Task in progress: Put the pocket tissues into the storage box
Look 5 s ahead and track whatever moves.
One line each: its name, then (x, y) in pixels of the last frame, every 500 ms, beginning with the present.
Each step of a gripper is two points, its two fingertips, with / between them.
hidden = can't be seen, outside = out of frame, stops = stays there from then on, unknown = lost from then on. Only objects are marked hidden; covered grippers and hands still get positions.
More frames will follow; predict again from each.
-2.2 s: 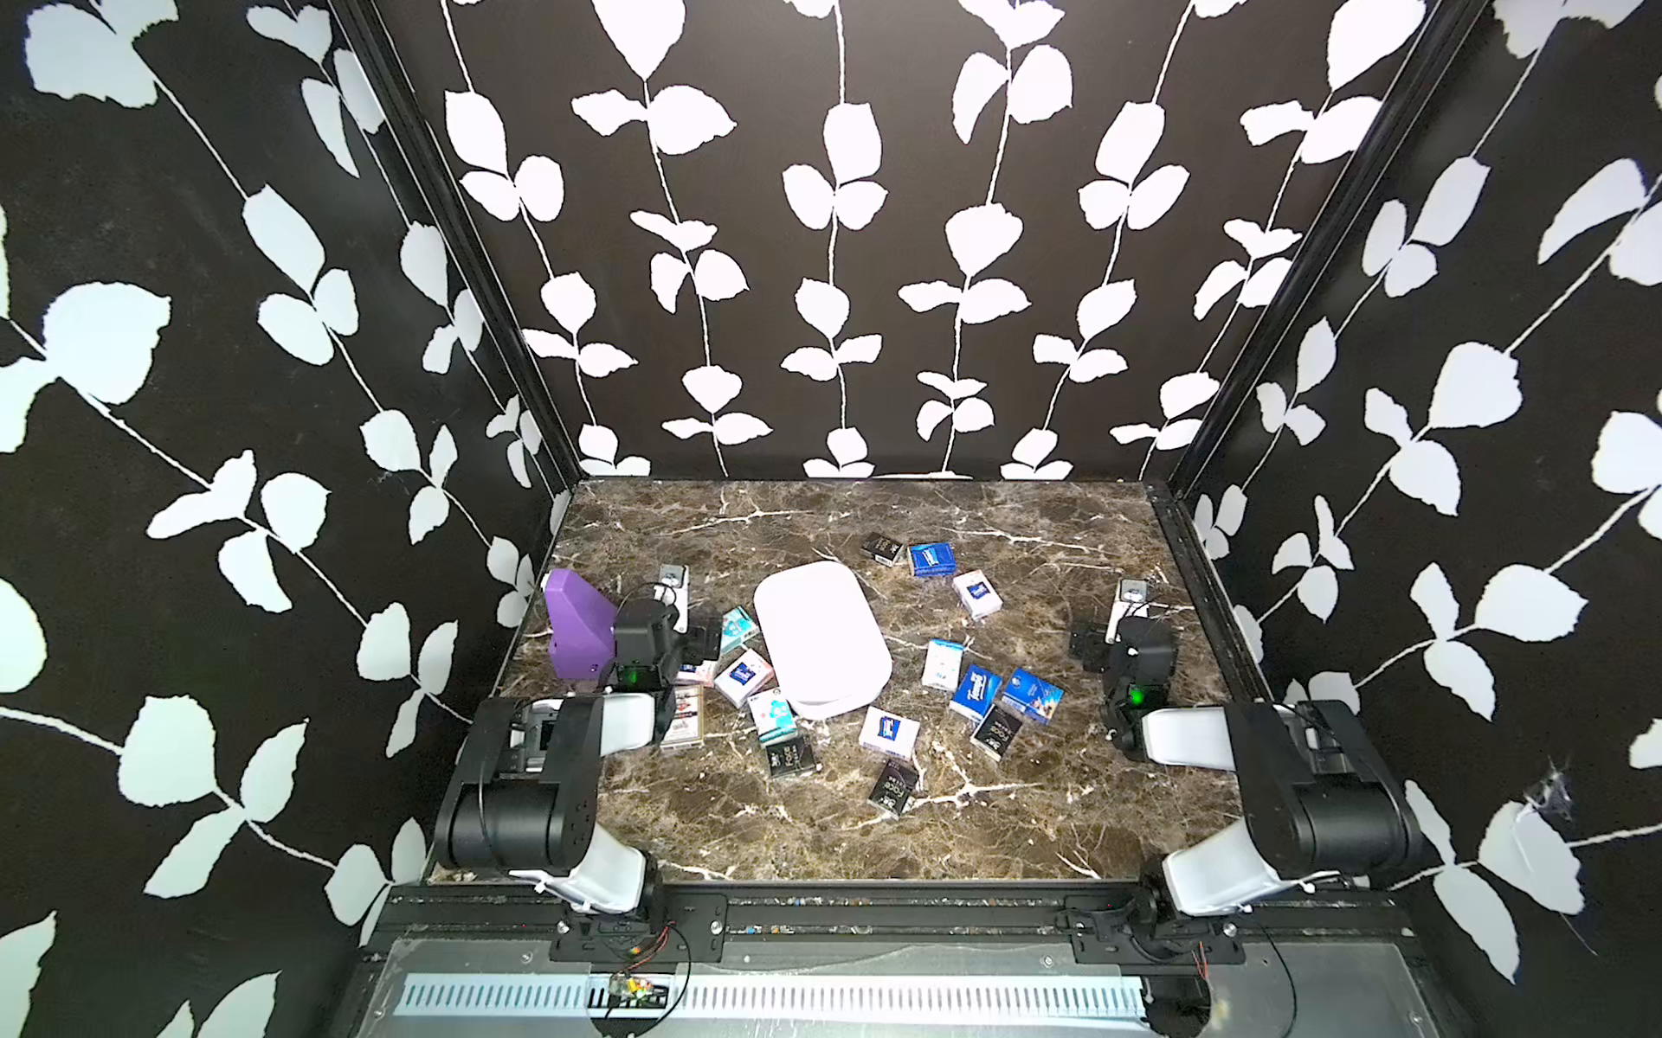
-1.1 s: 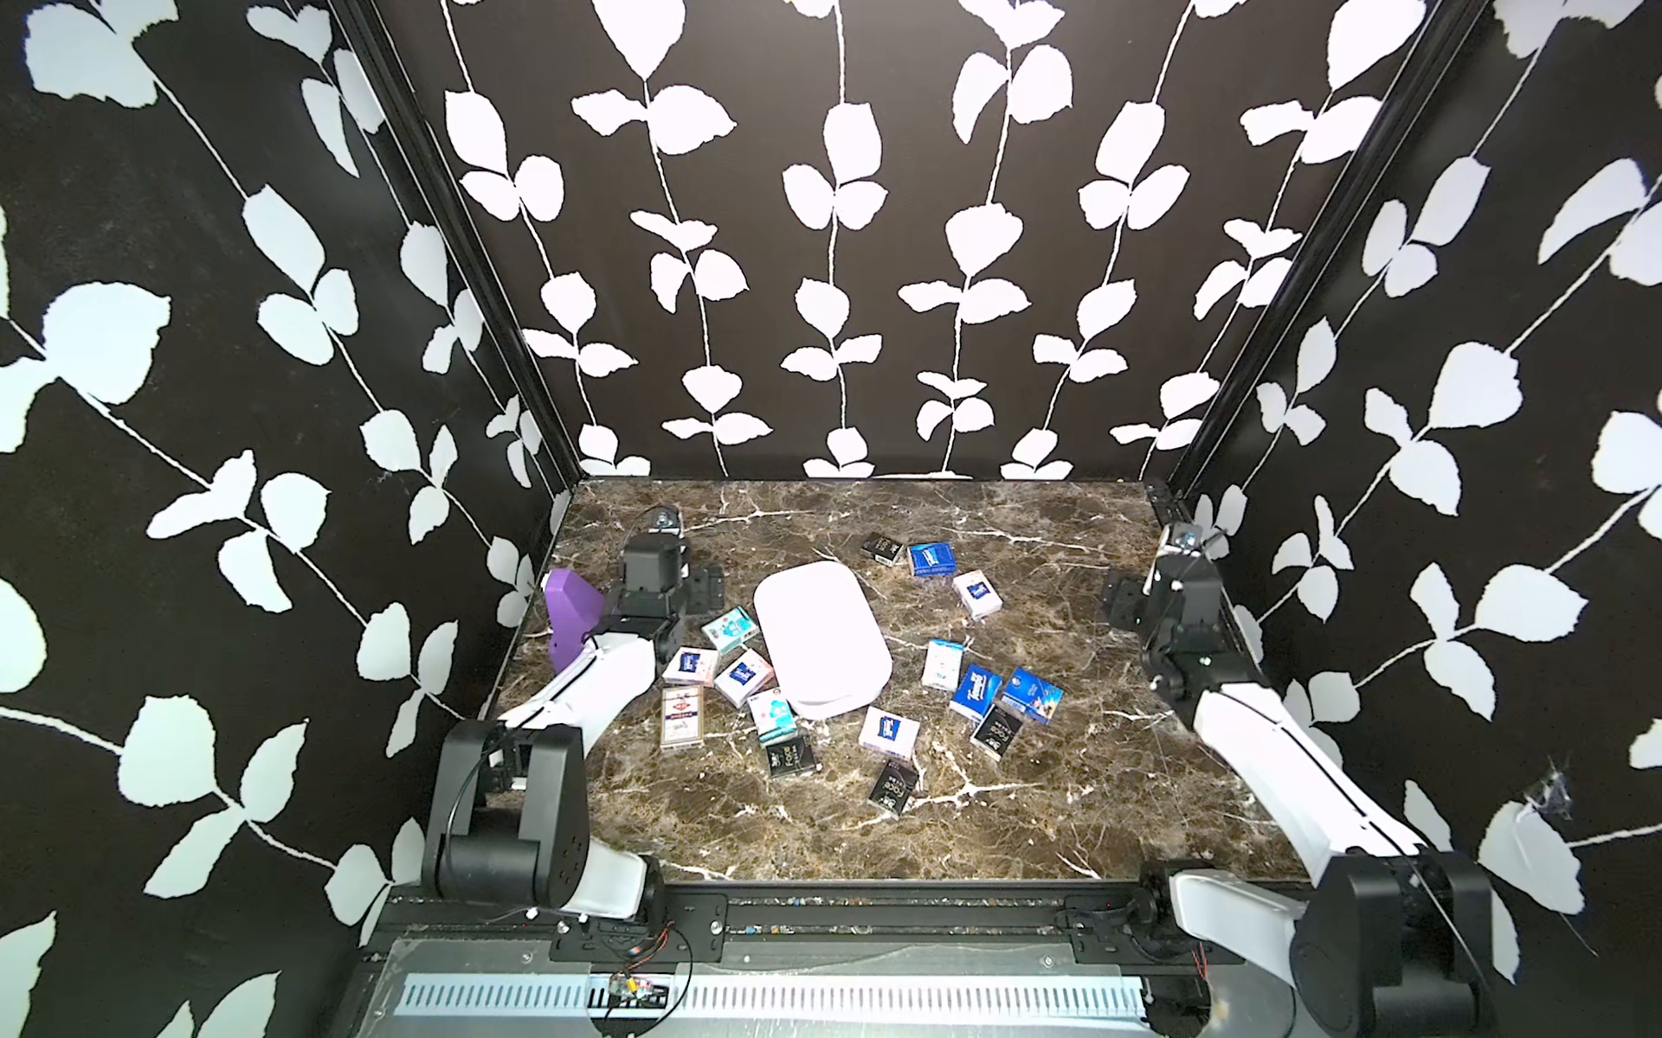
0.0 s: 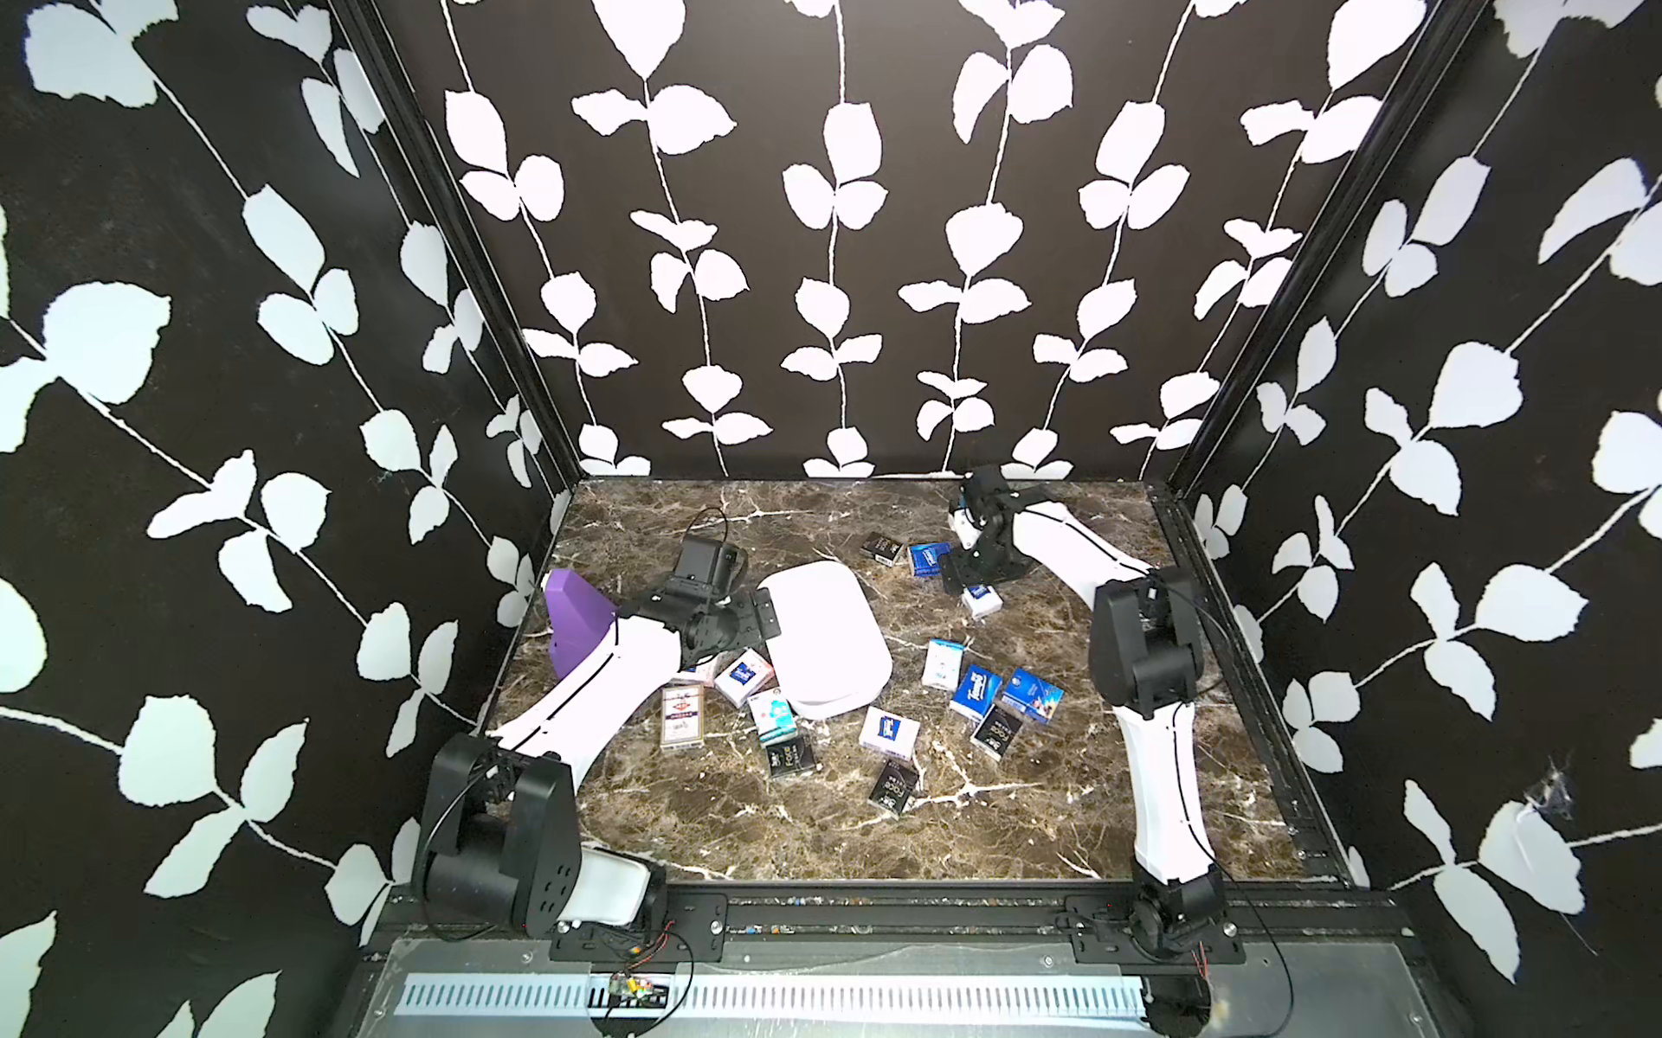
white tissue pack with blue logo: (976, 594) (975, 590) (973, 586) (971, 581) (869, 592) (808, 609) (792, 613) stops
robot's left gripper: (711, 638)/(769, 618) (705, 636)/(764, 616) (702, 641)/(761, 619) (696, 649)/(755, 626) (690, 671)/(749, 646) (664, 679)/(725, 650) (659, 685)/(721, 658) (660, 684)/(721, 655) (697, 677)/(753, 649) (724, 680)/(779, 654) (719, 686)/(776, 660)
robot's right gripper: (946, 588)/(988, 576) (954, 595)/(988, 583) (950, 600)/(978, 593) (947, 574)/(971, 574) (845, 582)/(868, 582) (773, 609)/(794, 608) (770, 611)/(795, 610) (765, 603)/(797, 603) (826, 553)/(868, 555) (921, 646)/(967, 653) (918, 654)/(962, 658)

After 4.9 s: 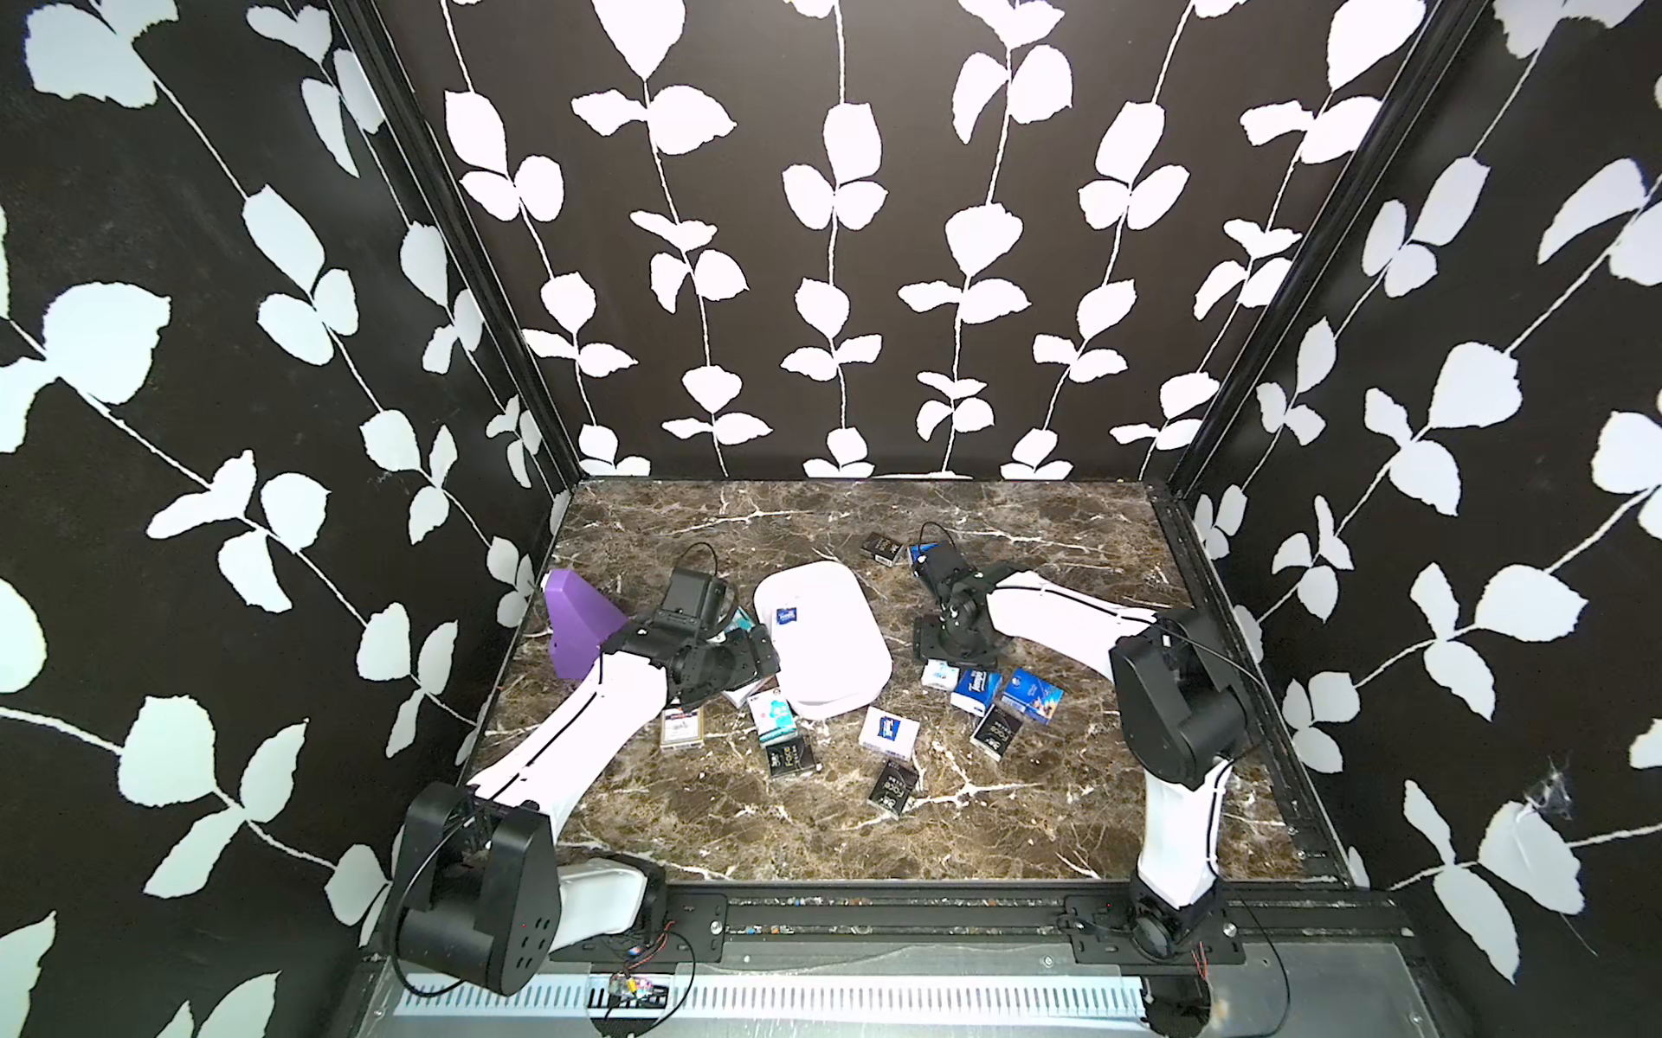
white and teal tissue pack: (943, 664) (941, 664) (940, 653) (898, 622) (847, 632) (822, 650) (809, 654) (800, 656) stops
robot's left gripper: (721, 685)/(777, 659) (717, 681)/(774, 655) (708, 689)/(765, 661) (689, 695)/(747, 665) (688, 694)/(744, 663) (688, 697)/(745, 667) (684, 698)/(742, 667) (684, 695)/(742, 664) (712, 684)/(769, 655) (762, 663)/(820, 643) (747, 674)/(805, 652)
robot's right gripper: (920, 657)/(965, 661) (919, 656)/(956, 660) (928, 649)/(950, 649) (886, 603)/(906, 602) (812, 632)/(832, 628) (801, 655)/(820, 650) (787, 654)/(810, 649) (772, 643)/(805, 640) (844, 588)/(887, 590) (956, 636)/(1009, 646) (952, 668)/(1003, 687)

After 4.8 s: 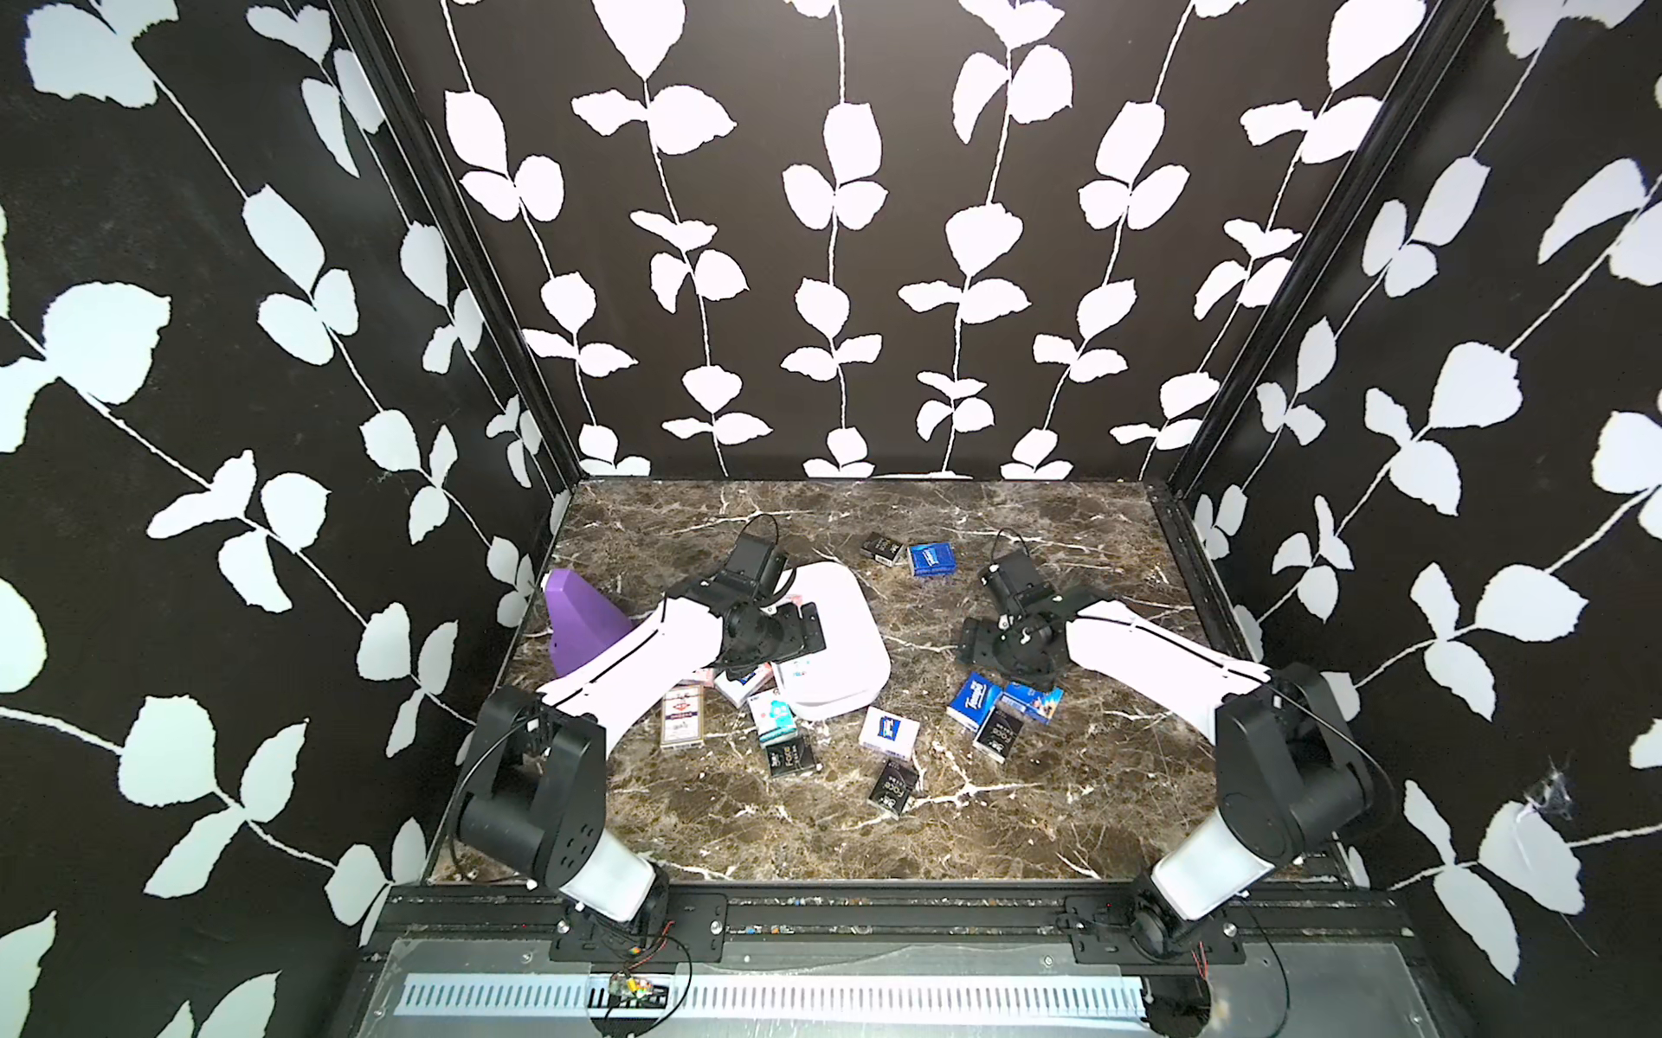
dark blue tissue pack with logo: (974, 698) (974, 701) (970, 699) (961, 681) (898, 622) (844, 597) (832, 596) (817, 604) stops
robot's left gripper: (764, 662)/(821, 641) (726, 665)/(787, 643) (718, 668)/(779, 645) (702, 673)/(761, 646) (697, 705)/(757, 677) (685, 706)/(746, 679) (685, 696)/(746, 669) (675, 700)/(738, 673) (680, 696)/(742, 670) (703, 686)/(762, 659) (711, 676)/(768, 646)
robot's right gripper: (959, 656)/(1013, 672) (939, 674)/(988, 695) (948, 680)/(979, 693) (951, 664)/(976, 669) (876, 596)/(899, 597) (816, 585)/(838, 584) (812, 587)/(834, 586) (795, 591)/(824, 593) (779, 558)/(814, 563) (859, 549)/(902, 553) (905, 544)/(941, 571)

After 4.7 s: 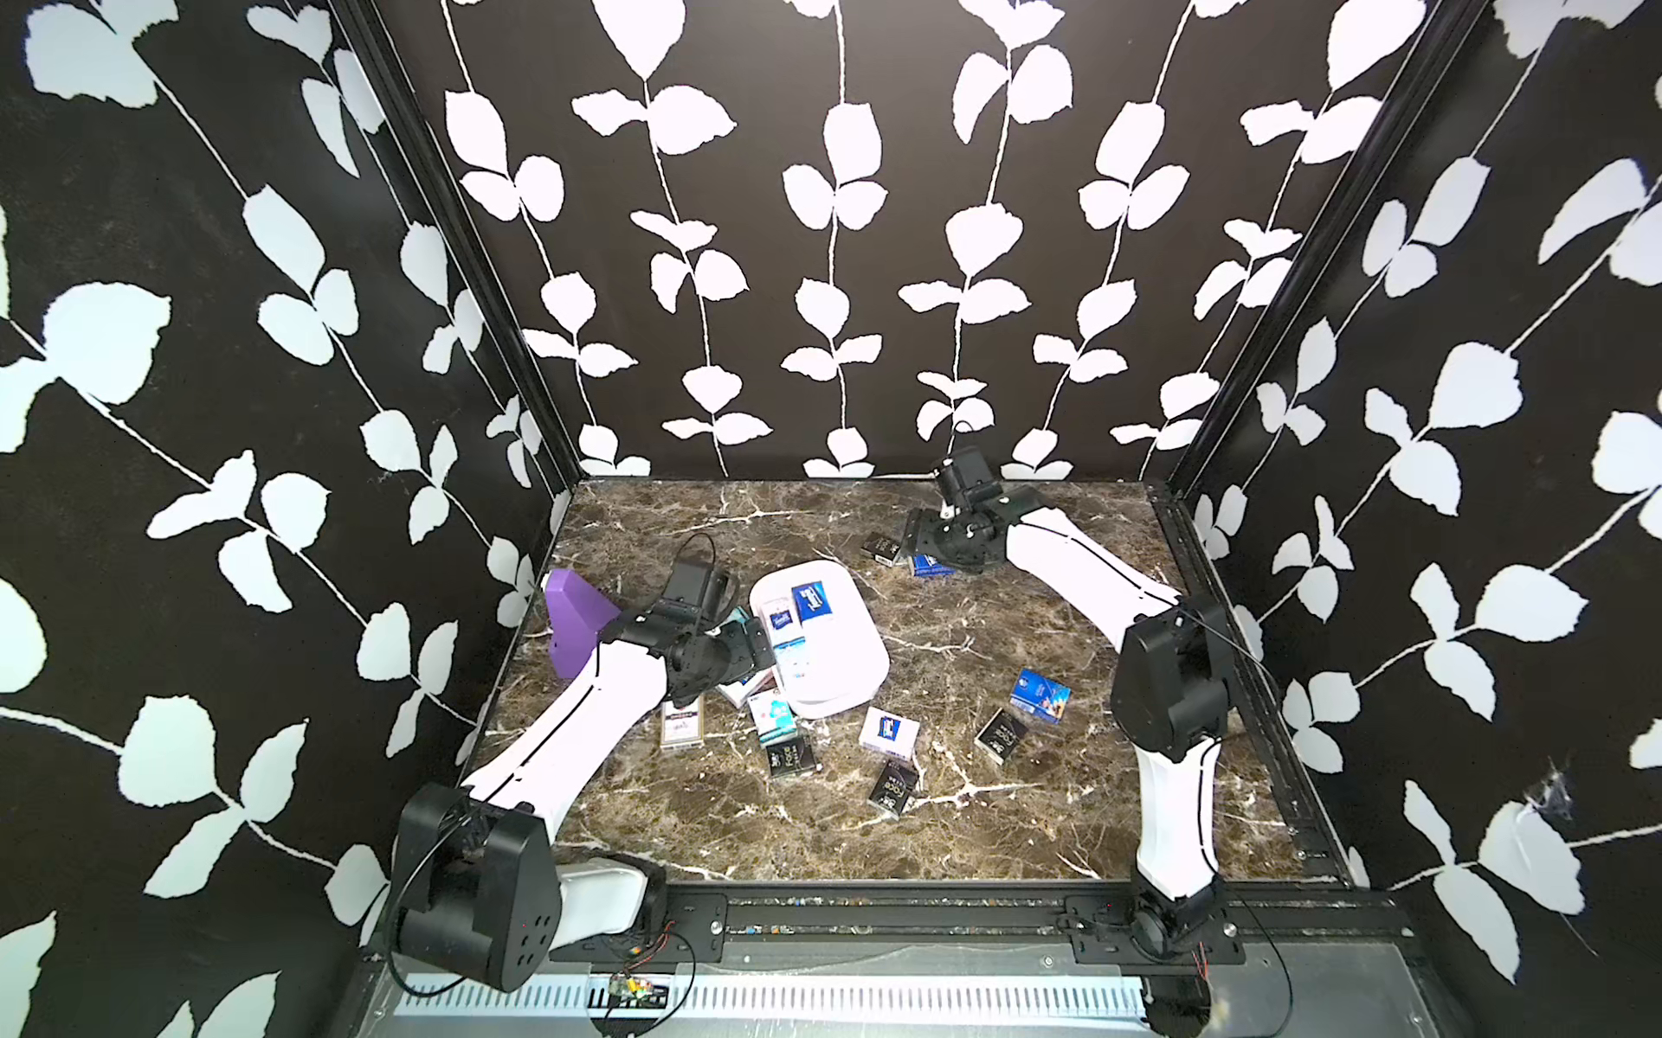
dark blue tissue pack: (932, 558) (931, 558) (929, 558) (925, 556) (924, 555) (922, 555) (935, 589) (901, 597) (847, 620) (835, 630) (826, 638)
robot's right gripper: (898, 544)/(942, 556) (909, 549)/(939, 582) (927, 526)/(941, 566) (926, 524)/(937, 564) (927, 544)/(937, 571) (930, 549)/(934, 557) (938, 581)/(945, 587) (894, 589)/(902, 591) (838, 615)/(848, 614) (830, 632)/(839, 631) (815, 634)/(832, 632)

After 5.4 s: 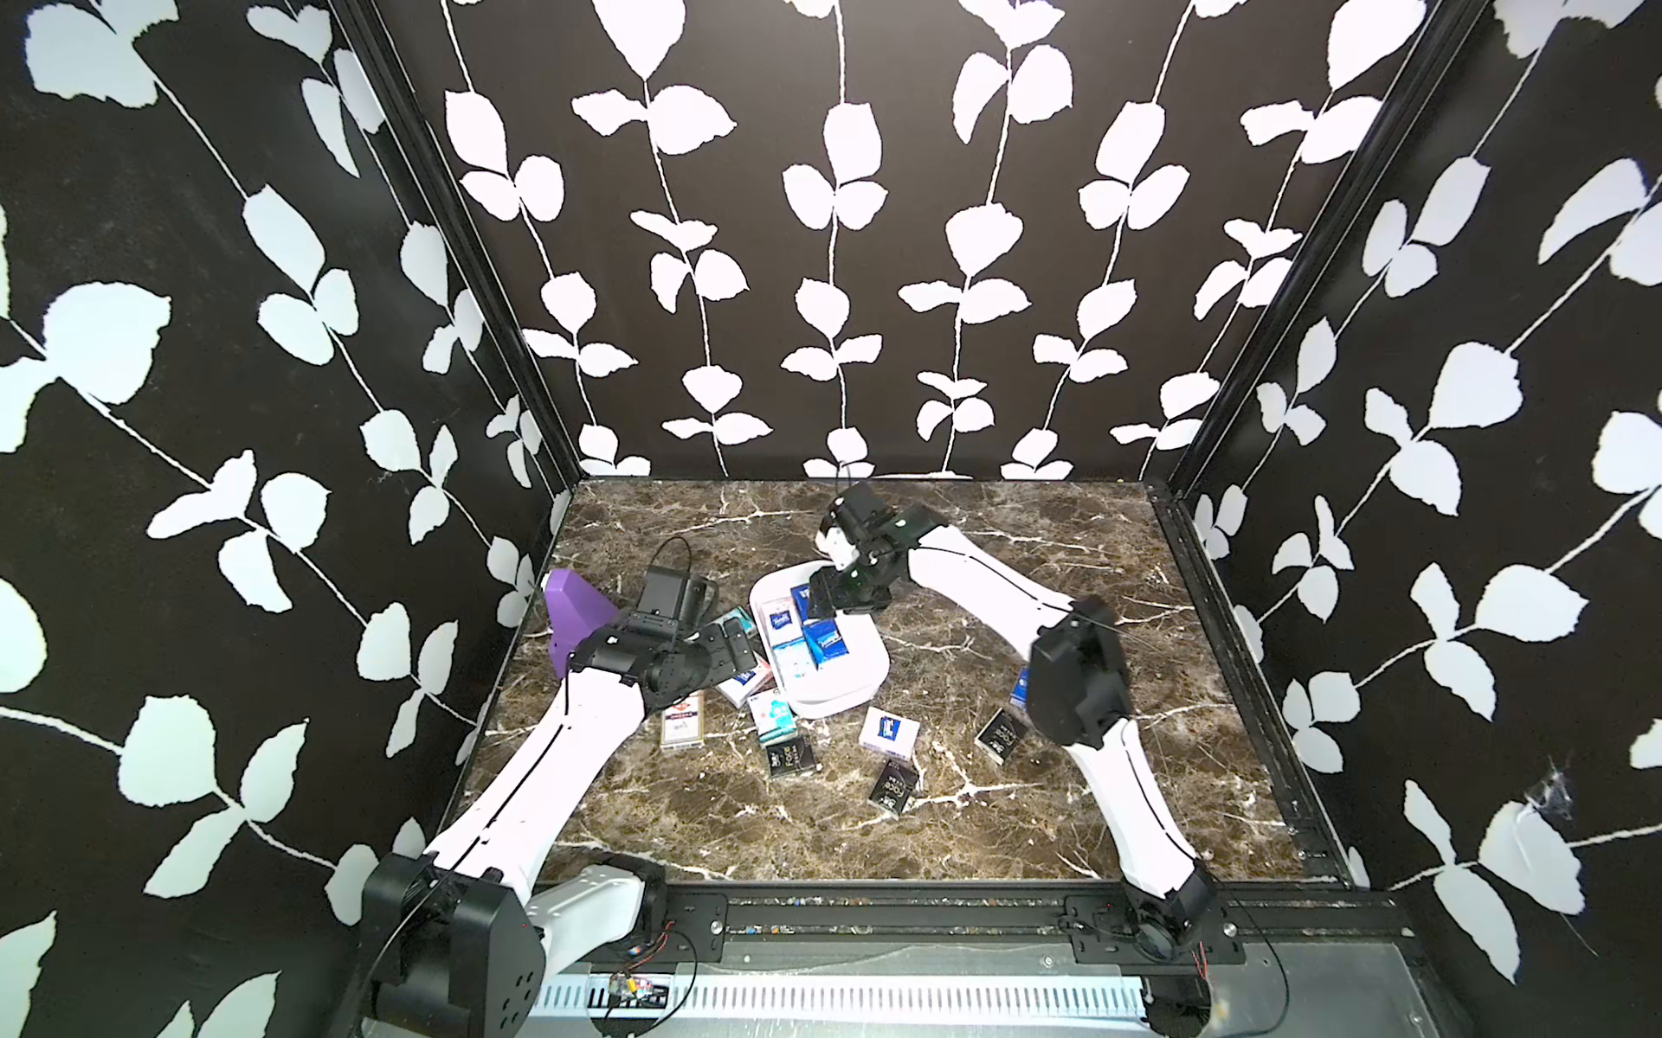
white tissue pack with blue logo: (888, 732) (888, 732) (888, 732) hidden hidden hidden hidden (832, 608) (838, 590) stops
robot's left gripper: (685, 679)/(745, 650) (713, 673)/(766, 639) (715, 676)/(767, 638) (704, 694)/(757, 655) (693, 711)/(746, 671) (696, 711)/(749, 670) (712, 699)/(763, 661) (708, 689)/(762, 654) (691, 692)/(749, 661) stops
robot's right gripper: (807, 615)/(837, 611) (865, 680)/(912, 658) (882, 717)/(923, 682) (881, 749)/(913, 706) (879, 748)/(897, 723) (882, 725)/(889, 716) (880, 675)/(888, 666) (833, 607)/(842, 600) (840, 592)/(852, 586) stops

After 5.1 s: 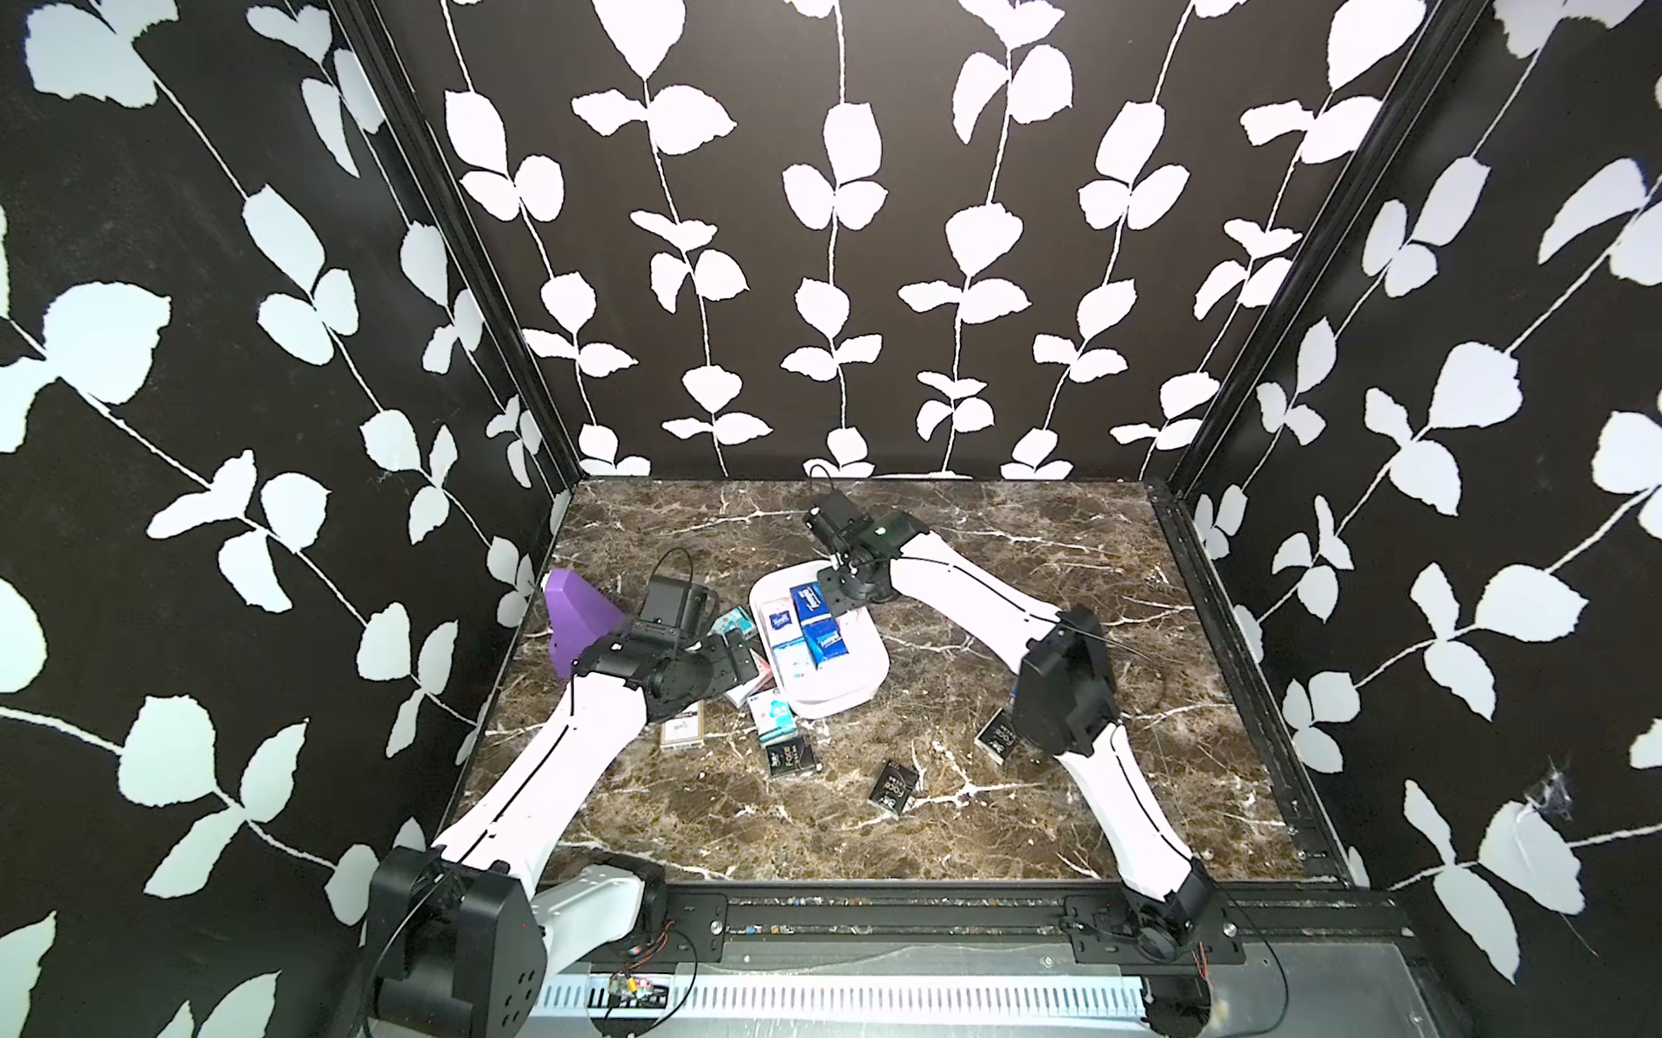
bright blue patterned tissue pack: hidden (1041, 695) hidden hidden (1041, 695) (1041, 695) (1030, 697) (1012, 692) stops
robot's left gripper: (689, 691)/(748, 662) (691, 688)/(749, 657) (688, 690)/(747, 661) (689, 691)/(748, 661) (718, 690)/(773, 660) (742, 670)/(797, 642) (742, 669)/(797, 640) (741, 673)/(796, 644) (732, 678)/(786, 646) (722, 685)/(779, 655) (719, 687)/(777, 659)
robot's right gripper: (831, 601)/(859, 590) (816, 620)/(851, 617) (809, 621)/(846, 619) (802, 602)/(840, 601) (901, 602)/(942, 602) (1009, 671)/(1057, 676) (1003, 692)/(1047, 706) (980, 682)/(1014, 711) (987, 655)/(1031, 670) (983, 679)/(1027, 675) (984, 689)/(1013, 684)

